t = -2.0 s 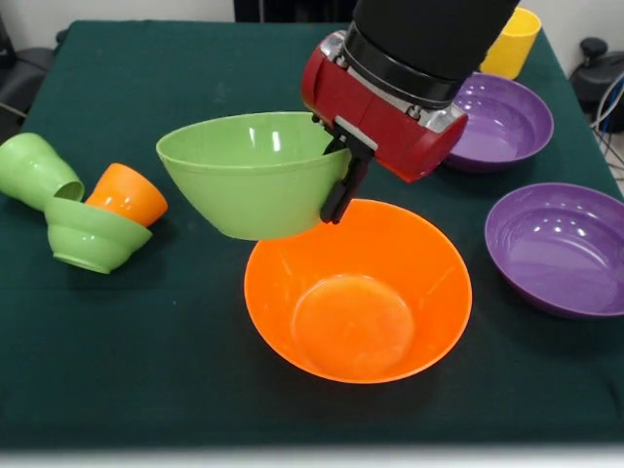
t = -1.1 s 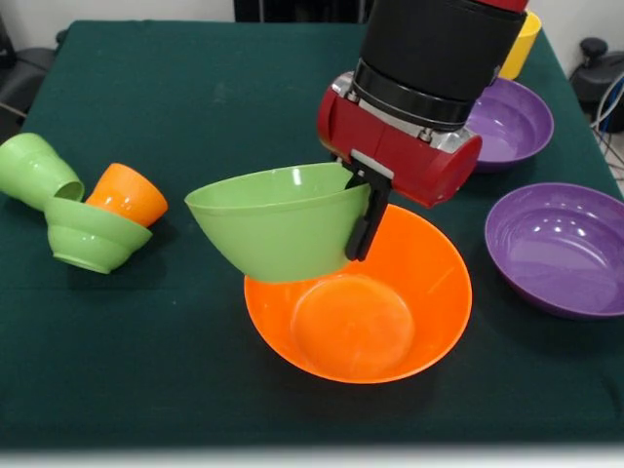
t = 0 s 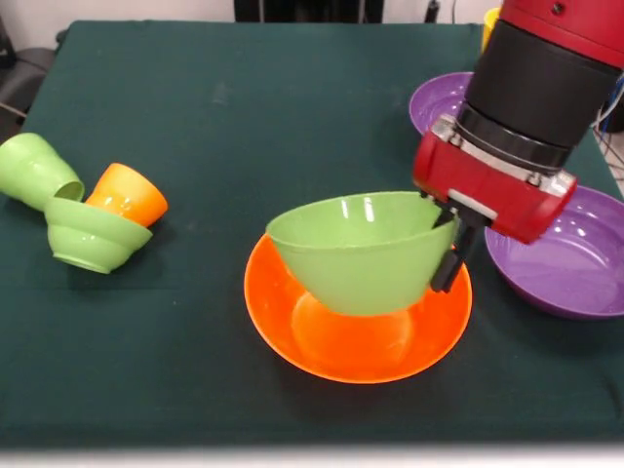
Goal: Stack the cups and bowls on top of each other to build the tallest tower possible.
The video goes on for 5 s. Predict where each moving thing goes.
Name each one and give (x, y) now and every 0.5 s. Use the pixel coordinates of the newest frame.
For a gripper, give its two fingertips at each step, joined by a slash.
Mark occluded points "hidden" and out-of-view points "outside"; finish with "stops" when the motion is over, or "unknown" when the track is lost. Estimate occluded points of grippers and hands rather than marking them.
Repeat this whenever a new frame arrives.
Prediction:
large green bowl: (362, 252) (371, 275) (338, 266) (281, 256) (211, 230) (187, 214) (185, 213) (191, 218) (196, 226) (210, 230) (232, 236)
large orange bowl: (358, 291) (358, 291) (358, 273) (313, 254) (261, 242) (242, 239) stops
robot gripper: (435, 287)/(445, 291) (435, 311)/(444, 315) (401, 304)/(409, 308) (336, 295)/(344, 299) (262, 273)/(270, 277) (238, 257)/(246, 261) (238, 257)/(246, 261) (244, 261)/(252, 265) (250, 267)/(258, 271) (264, 270)/(272, 274) (274, 262)/(294, 278)

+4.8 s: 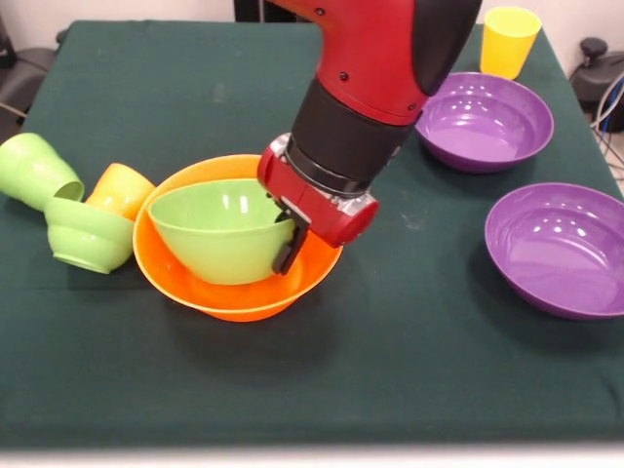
large green bowl: (222, 230) (246, 246) (243, 249) stops
robot gripper: (275, 269)/(283, 273) (272, 250)/(312, 285) (257, 246)/(299, 283) (230, 221)/(269, 258) (164, 150)/(191, 182) (77, 122)/(94, 147) (75, 123)/(100, 143) (129, 131)/(172, 147) (150, 135)/(195, 149) (152, 132)/(195, 144) (182, 132)/(226, 144)

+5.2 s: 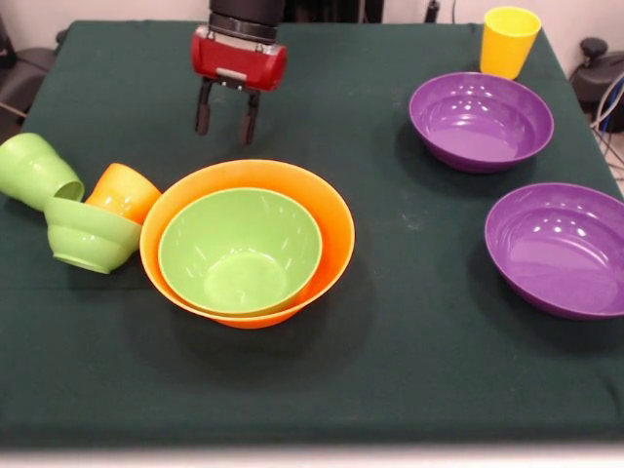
robot gripper: (201, 134)/(246, 144) (225, 126)/(269, 138) (267, 118)/(312, 130) (260, 93)/(306, 105) (267, 76)/(314, 87) (308, 76)/(356, 86) (344, 82)/(392, 92) (357, 90)/(404, 101) (344, 101)/(388, 114) (353, 107)/(395, 121) (366, 96)/(411, 108)

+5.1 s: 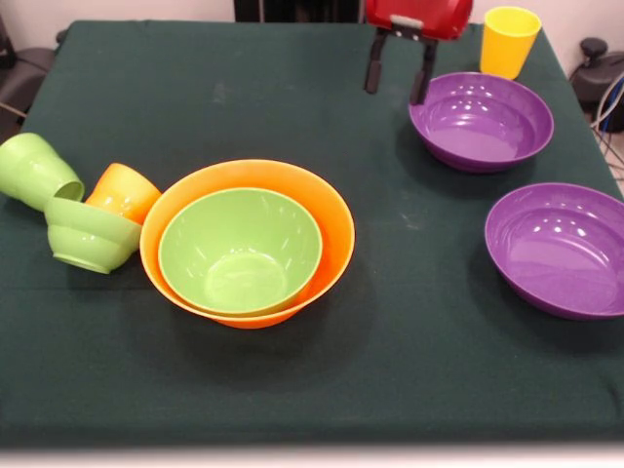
shallow purple bowl: (481, 122) (481, 122) (481, 122) (481, 122) (481, 122) (475, 117) (461, 106) (444, 97) (437, 104) (431, 125) (388, 137)
robot gripper: (371, 93)/(416, 103) (332, 53)/(373, 68) (344, 41)/(385, 56) (359, 45)/(400, 61) (373, 60)/(414, 75) (384, 89)/(423, 104) (386, 113)/(424, 127) (378, 120)/(414, 133) (369, 123)/(396, 133) (354, 119)/(369, 123) (323, 91)/(336, 95)

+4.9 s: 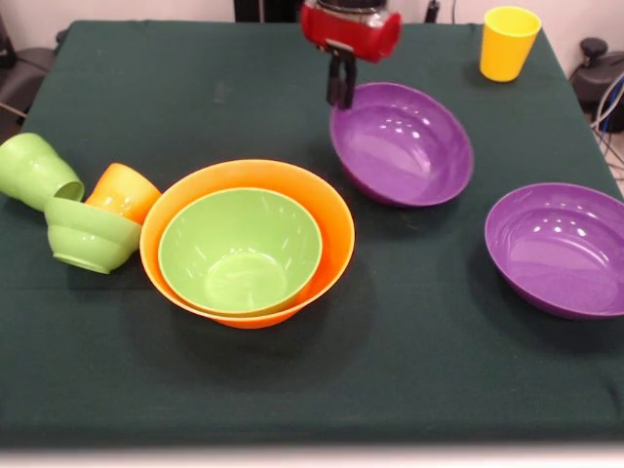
shallow purple bowl: (402, 144) (357, 121) (361, 112) (378, 102) (376, 69) (338, 32) (314, 24) (258, 44) (232, 70) (244, 75) (274, 69)
robot gripper: (332, 104)/(345, 108) (302, 60)/(316, 65) (307, 47)/(321, 51) (324, 36)/(337, 40) (327, 9)/(340, 13) outside outside outside outside (170, 0)/(183, 0) outside

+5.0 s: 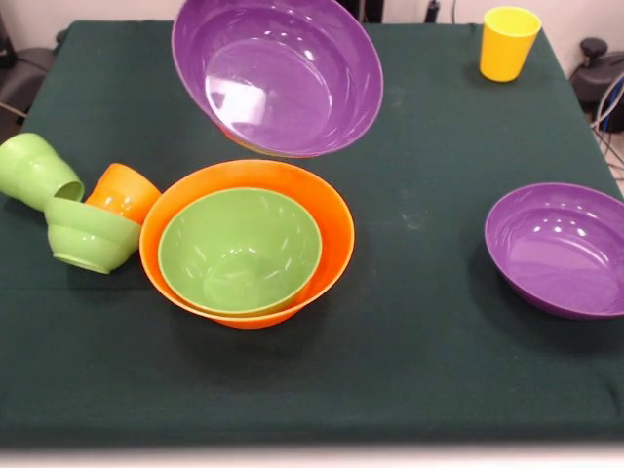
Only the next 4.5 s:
shallow purple bowl: (277, 68) (263, 71) (215, 76) (177, 76) (168, 80) (172, 76) (189, 70) (213, 71) (236, 80) (234, 85)
robot gripper: outside outside outside (85, 0)/(99, 1) (70, 0)/(85, 3) (61, 0)/(76, 1) outside outside (119, 0)/(134, 0) (115, 1)/(130, 3)

